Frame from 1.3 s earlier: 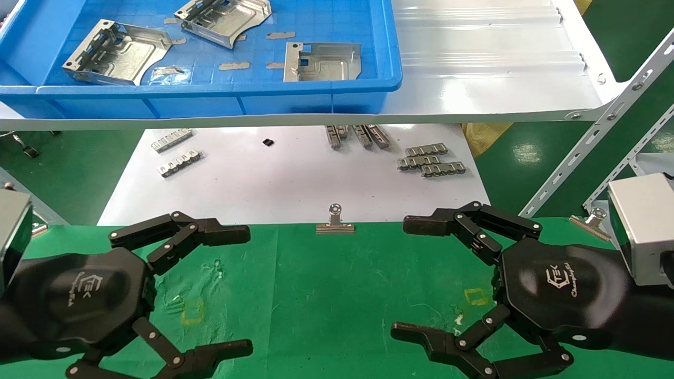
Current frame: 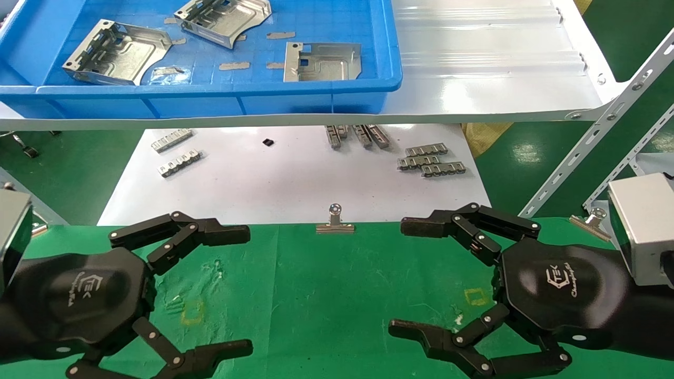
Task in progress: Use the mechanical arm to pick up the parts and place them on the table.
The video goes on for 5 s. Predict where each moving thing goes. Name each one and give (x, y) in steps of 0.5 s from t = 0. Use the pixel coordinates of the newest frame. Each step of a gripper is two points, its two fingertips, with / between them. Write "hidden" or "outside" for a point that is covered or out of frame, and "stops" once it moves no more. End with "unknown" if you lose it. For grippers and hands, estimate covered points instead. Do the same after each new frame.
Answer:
silver metal housing bracket: (223, 15) (223, 15) (223, 15) (223, 15) (223, 15) (223, 15) (223, 15) (222, 14) (221, 14) (239, 5) (246, 30)
robot's left gripper: (248, 336)/(247, 243) (248, 336)/(247, 243) (248, 336)/(247, 243) (253, 329)/(252, 236) (275, 141)/(255, 76) outside (232, 1)/outside (220, 1)/outside outside outside (252, 2)/outside
robot's right gripper: (431, 315)/(433, 236) (423, 302)/(425, 244) (417, 282)/(418, 258) (416, 272)/(416, 267) (416, 272)/(416, 268) (416, 272)/(416, 268) (416, 273)/(416, 266) (417, 285)/(419, 256) (425, 305)/(427, 242) (432, 315)/(433, 235) (433, 317)/(434, 235)

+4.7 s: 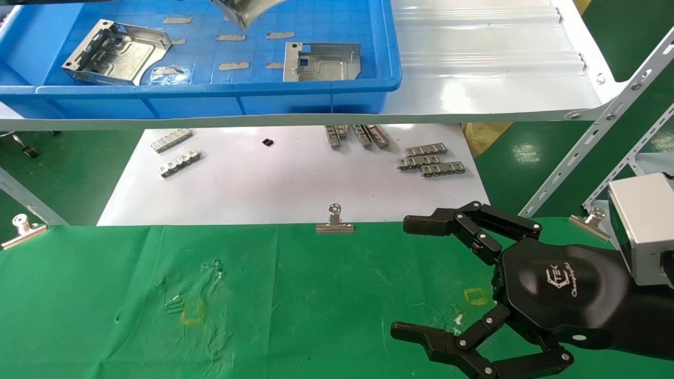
silver metal housing bracket: (246, 1) (245, 49) (215, 117) (197, 252) (183, 335) (179, 331) (183, 323) (190, 318) stops
robot's left gripper: outside (241, 22)/(238, 14) (223, 88)/(221, 79) (220, 231)/(221, 223) (205, 295)/(207, 288) (198, 301)/(199, 294) (197, 294)/(198, 287) (201, 279)/(201, 260) (197, 278)/(188, 243) (210, 281)/(200, 234) (228, 282)/(219, 227)

